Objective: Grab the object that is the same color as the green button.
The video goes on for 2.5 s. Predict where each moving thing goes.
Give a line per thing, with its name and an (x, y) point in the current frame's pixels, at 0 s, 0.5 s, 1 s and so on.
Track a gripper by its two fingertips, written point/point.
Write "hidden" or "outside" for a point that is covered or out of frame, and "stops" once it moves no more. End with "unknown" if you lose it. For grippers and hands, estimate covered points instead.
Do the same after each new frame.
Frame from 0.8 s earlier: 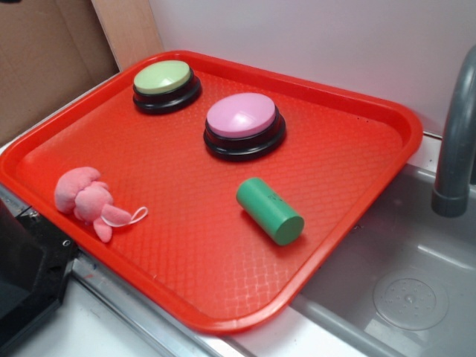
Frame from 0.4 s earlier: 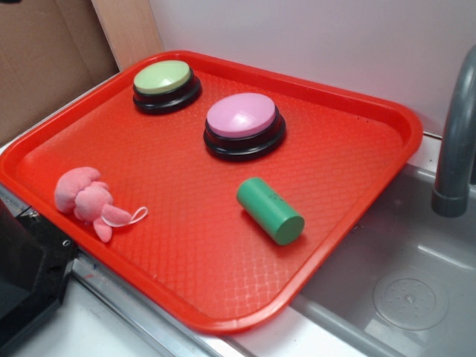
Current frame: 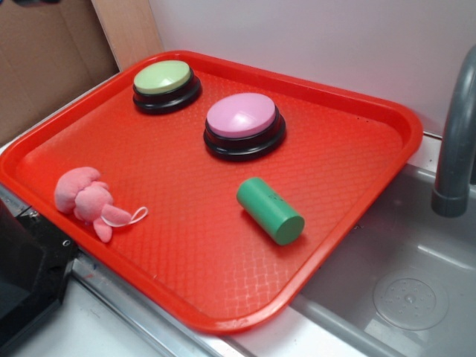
green cylinder: (270, 211) (270, 211) (270, 211) (266, 213) (261, 215) (239, 170)
robot's right gripper: (13, 25)/(63, 21) (81, 99)/(152, 79) (182, 167)/(255, 144) (232, 229)/(302, 216) (242, 238)/(301, 227) (219, 156)/(270, 158)

